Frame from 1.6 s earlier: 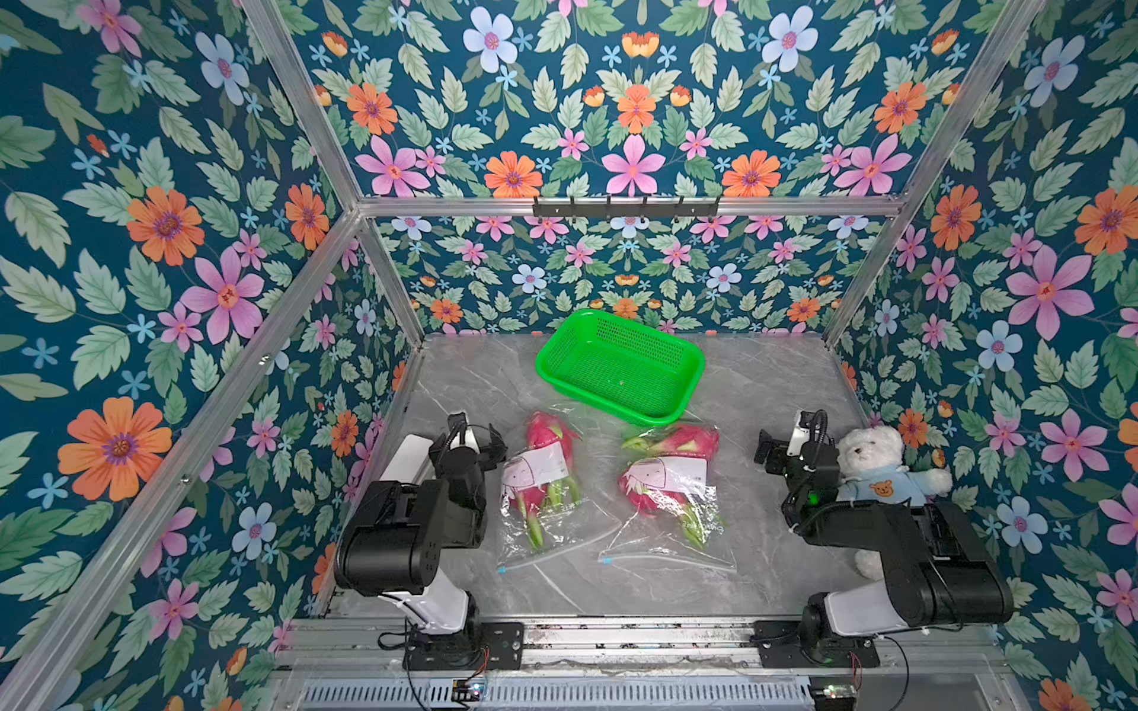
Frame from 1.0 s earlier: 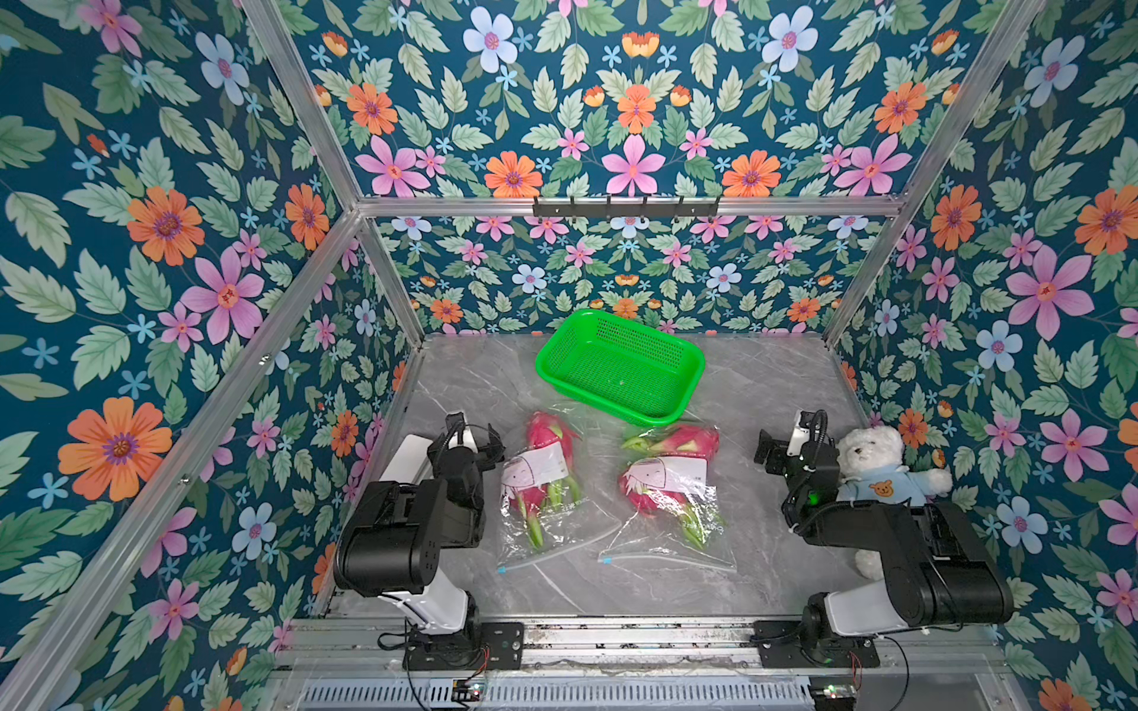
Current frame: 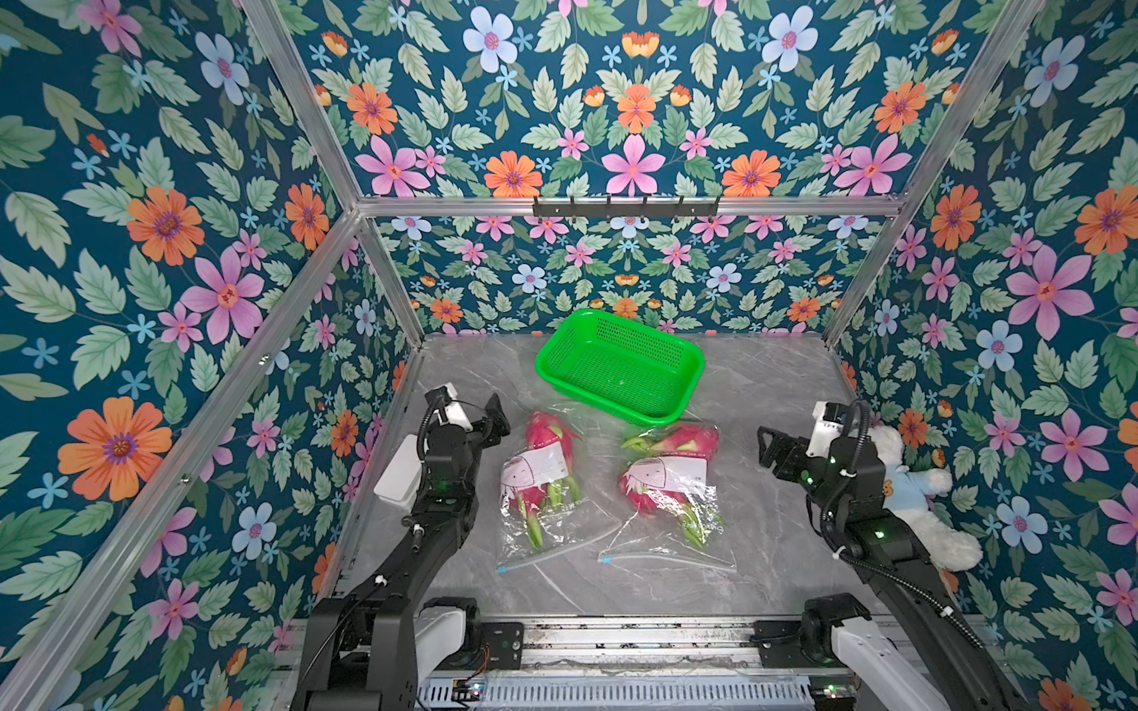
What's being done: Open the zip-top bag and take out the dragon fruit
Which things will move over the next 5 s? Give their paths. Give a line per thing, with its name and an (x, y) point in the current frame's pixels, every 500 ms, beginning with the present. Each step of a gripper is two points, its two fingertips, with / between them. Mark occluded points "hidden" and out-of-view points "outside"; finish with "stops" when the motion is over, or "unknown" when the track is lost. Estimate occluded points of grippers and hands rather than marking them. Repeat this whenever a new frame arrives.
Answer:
clear zip-top bag: (670, 492) (678, 489) (685, 485) (693, 478) (701, 471) (706, 470) (709, 471) (708, 469) (709, 469) (717, 469) (704, 451)
pink dragon fruit: (669, 476) (672, 475) (676, 473) (683, 466) (690, 460) (696, 459) (698, 462) (697, 459) (699, 459) (713, 460) (705, 450)
robot's left gripper: (458, 409)/(497, 397) (533, 412)/(569, 411) (571, 420)/(604, 428) (613, 458)/(640, 468) (653, 497)/(677, 498) (678, 489)/(687, 488) (689, 478)/(689, 478) (660, 514)/(687, 511) (681, 515)/(698, 501) (692, 484)/(692, 484) (684, 430)/(684, 430)
robot's right gripper: (758, 431)/(794, 440) (695, 509)/(721, 514) (719, 463)/(720, 463) (726, 427)/(726, 427) (723, 419)/(724, 420) (726, 423)/(727, 423) (729, 425)/(729, 426) (729, 419)/(729, 419) (732, 422)/(733, 423) (740, 425)/(740, 425) (725, 420)/(747, 419)

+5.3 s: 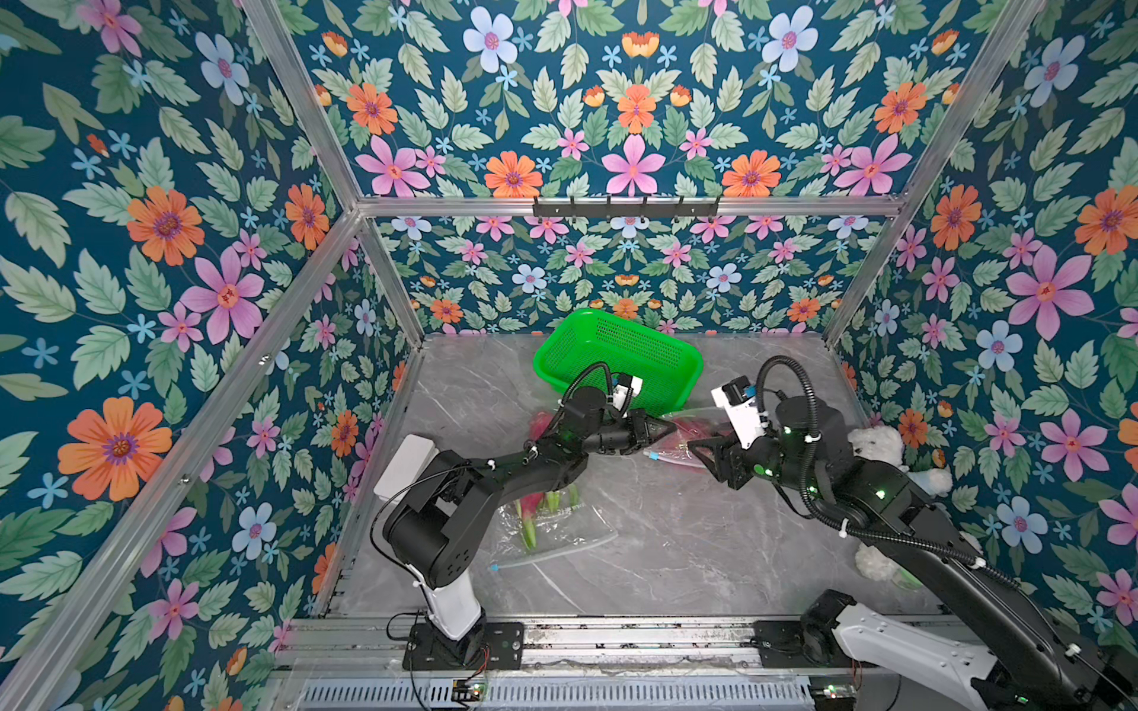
clear zip-top bag: (697, 441) (693, 442) (690, 443) (688, 443) (688, 444) (693, 466) (698, 474) (704, 472) (709, 471) (715, 460) (713, 460)
pink dragon fruit: (701, 444) hidden hidden hidden hidden (683, 469) (684, 469) (687, 468) stops
robot's left gripper: (675, 428)/(675, 428) (670, 433)/(670, 433) (669, 434)/(669, 434) (668, 435)/(668, 435) (667, 435)/(667, 435) (648, 435)/(661, 430) (646, 434)/(656, 448) (667, 427)/(671, 446) (682, 440)/(682, 440) (681, 434)/(681, 434) (682, 430)/(682, 430)
robot's right gripper: (689, 444)/(707, 431) (659, 458)/(670, 445) (638, 464)/(646, 452) (642, 459)/(651, 449) (646, 453)/(648, 451) (667, 438)/(669, 437) (679, 440)/(681, 439) (682, 435)/(683, 434) (683, 434)/(685, 433) (701, 426)/(713, 419) (684, 431)/(697, 424)

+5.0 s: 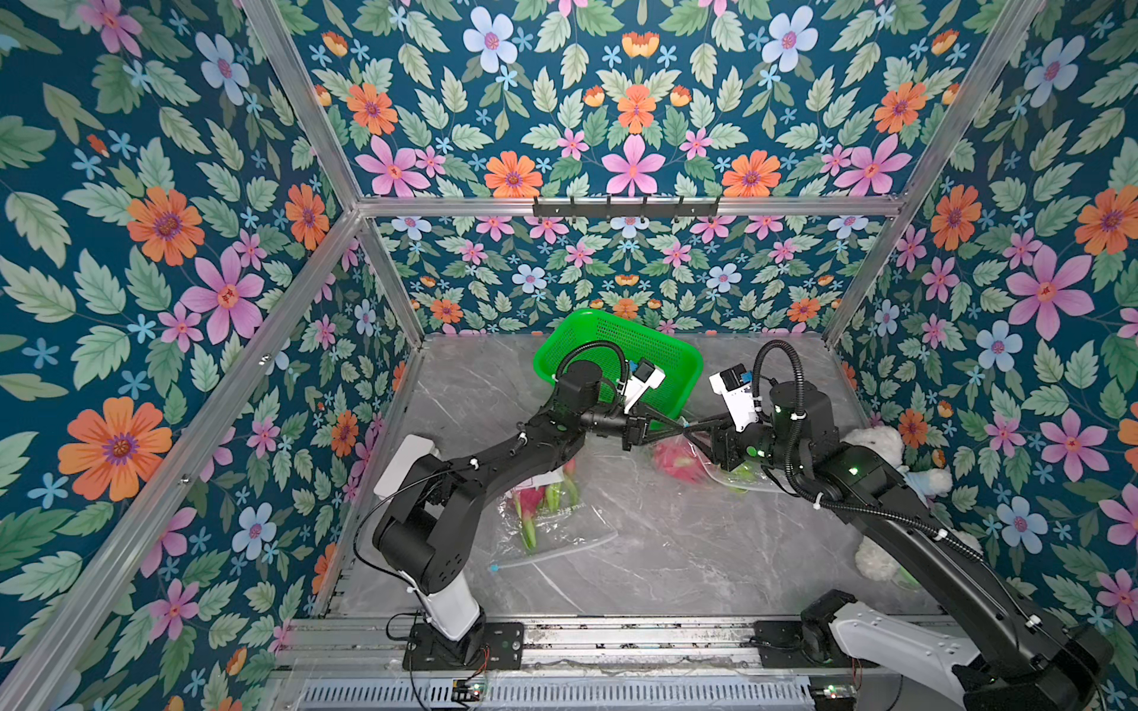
clear zip-top bag: (713, 460) (713, 459) (713, 459) (711, 461) (708, 463) (706, 458) (698, 449) (688, 443) (677, 437) (677, 442) (677, 447)
pink dragon fruit: (692, 460) (692, 459) (692, 459) (690, 461) (688, 466) (689, 461) (687, 452) (678, 450) (670, 448) (669, 452) (668, 457)
robot's left gripper: (682, 430)/(682, 430) (683, 430)/(683, 430) (683, 430)/(683, 430) (683, 429)/(684, 433) (687, 427)/(687, 433) (687, 427)/(687, 427) (663, 397)/(663, 397) (632, 381)/(632, 381) stops
robot's right gripper: (684, 431)/(697, 424) (680, 426)/(692, 420) (692, 425)/(692, 425) (687, 432)/(688, 431) (690, 436)/(691, 435) (689, 435)/(690, 435) (690, 437)/(692, 436) (709, 449)/(711, 448) (726, 461)/(728, 461) stops

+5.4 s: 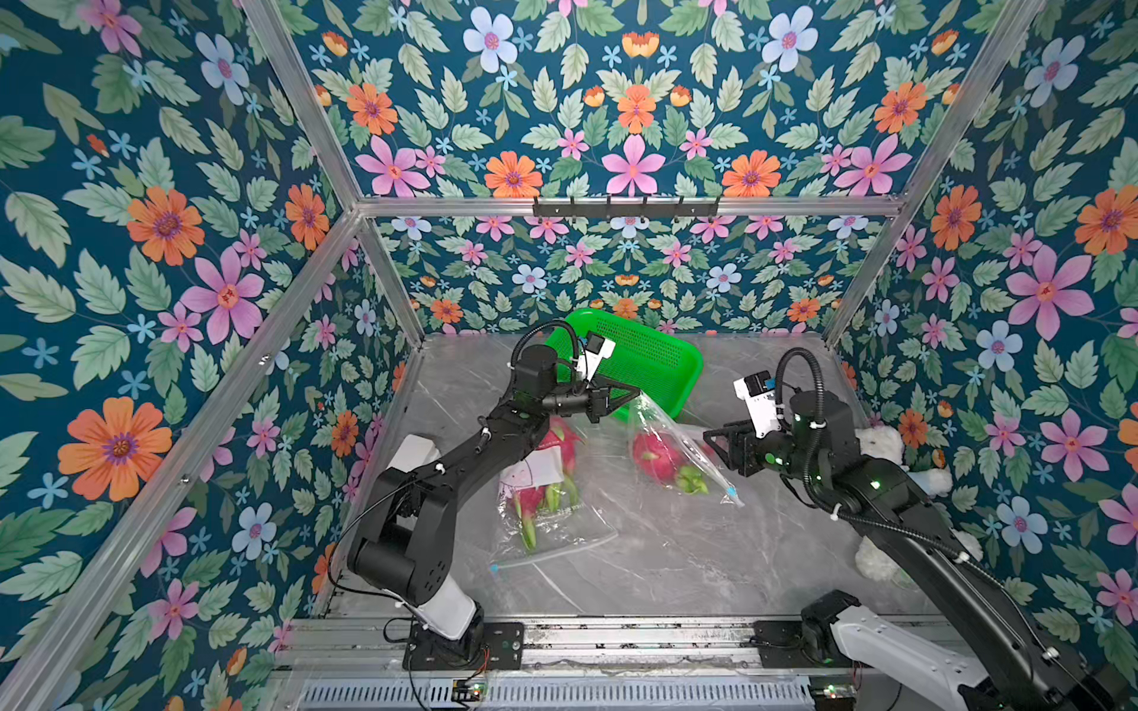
robot's left gripper: (640, 392)/(640, 392) (642, 393)/(642, 393) (643, 398)/(643, 398) (646, 400)/(646, 400) (658, 378)/(672, 400) (677, 407)/(680, 411) (679, 414)/(680, 414) (679, 416)/(679, 416) (674, 423)/(674, 423) (674, 429)/(674, 429) (672, 442)/(672, 442)
robot's right gripper: (704, 436)/(723, 429) (680, 442)/(694, 437) (703, 420)/(703, 420) (710, 414)/(710, 413) (701, 426)/(701, 426) (700, 422)/(700, 421) (705, 426)/(705, 426) (689, 443)/(690, 443) (682, 477)/(683, 477) (674, 468)/(691, 464) (670, 490)/(689, 486)

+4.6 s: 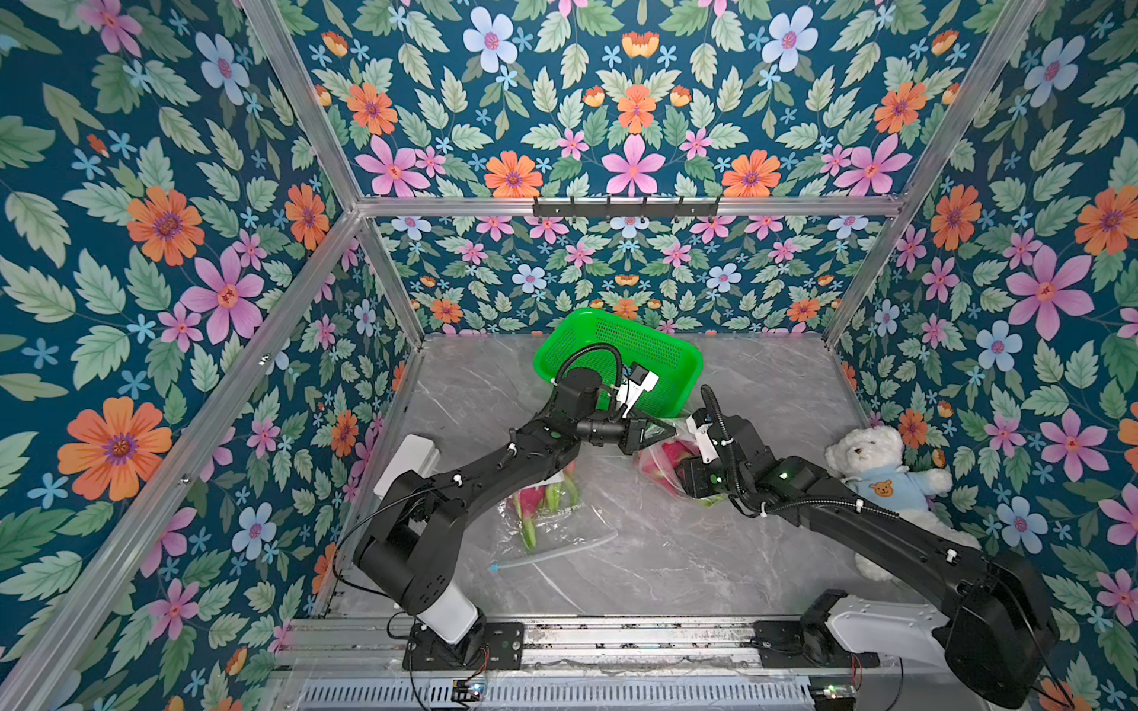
clear zip-top bag: (685, 462) (687, 465) (686, 467) (684, 467) (684, 466) (682, 467) (681, 466) (685, 467) (698, 472) (716, 461) (730, 449)
pink dragon fruit: (677, 467) (686, 470) (690, 471) (689, 470) (688, 469) (685, 467) (685, 465) (686, 463) (695, 466) (714, 449) (725, 436)
robot's left gripper: (674, 431)/(674, 431) (672, 446)/(672, 446) (668, 483)/(668, 483) (668, 481)/(668, 481) (668, 480)/(668, 480) (668, 480)/(668, 480) (669, 476)/(669, 476) (668, 478)/(668, 478) (671, 475)/(675, 478) (643, 482)/(667, 492) (676, 459)/(688, 464)
robot's right gripper: (674, 473)/(693, 469) (667, 493)/(688, 488) (670, 494)/(695, 489) (677, 491)/(702, 485) (673, 491)/(698, 482) (662, 493)/(683, 485) (660, 497)/(684, 487) (673, 485)/(681, 483) (688, 496)/(695, 497) (708, 470)/(714, 474) (710, 459)/(715, 464)

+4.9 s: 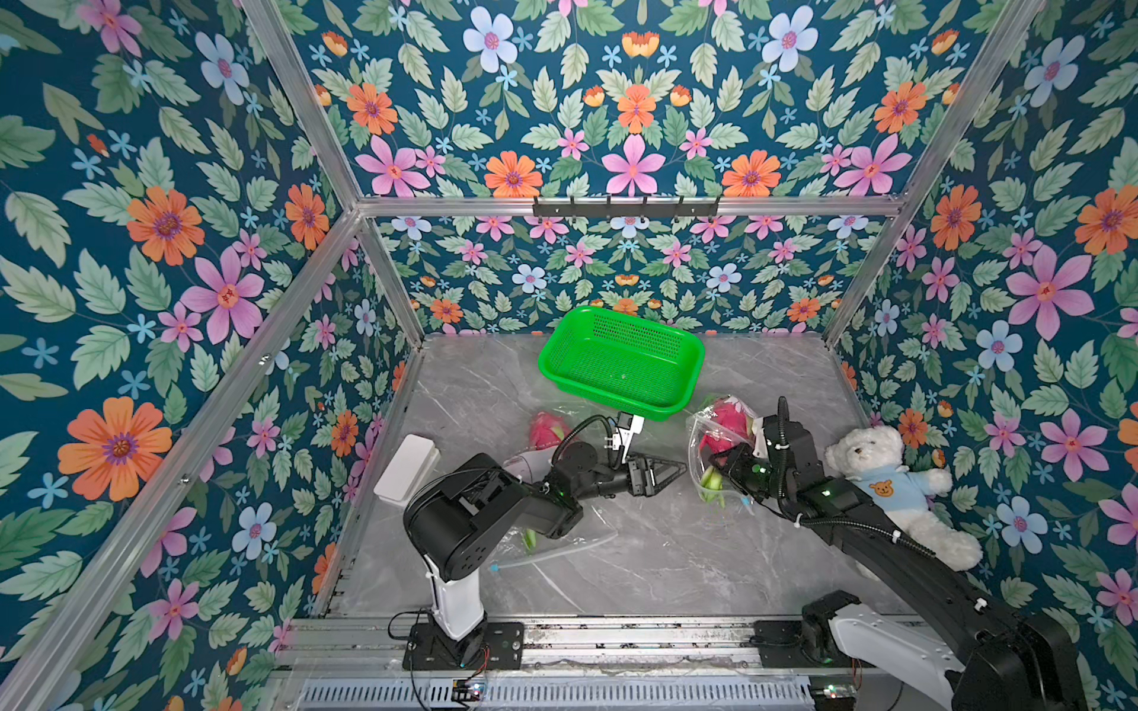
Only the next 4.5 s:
clear zip-top bag: (729, 450) (732, 445) (735, 441) (738, 438) (742, 435) (745, 431) (739, 428) (734, 429) (725, 427) (720, 421)
pink dragon fruit: (724, 437) (731, 433) (739, 428) (744, 427) (745, 428) (748, 425) (738, 432) (727, 443) (713, 441) (712, 433)
robot's left gripper: (671, 464)/(685, 468) (691, 455)/(697, 457) (693, 465)/(693, 465) (694, 467)/(694, 467) (697, 456)/(697, 456) (700, 445)/(700, 445) (703, 436)/(703, 436) (716, 412)/(716, 412) (723, 398)/(723, 398) (693, 391)/(710, 396)
robot's right gripper: (710, 459)/(715, 464) (707, 455)/(712, 460) (719, 447)/(724, 452) (733, 445)/(737, 451) (726, 444)/(728, 451) (724, 434)/(724, 441) (717, 442)/(718, 450) (707, 463)/(709, 470) (697, 457)/(699, 464) (691, 444)/(693, 451)

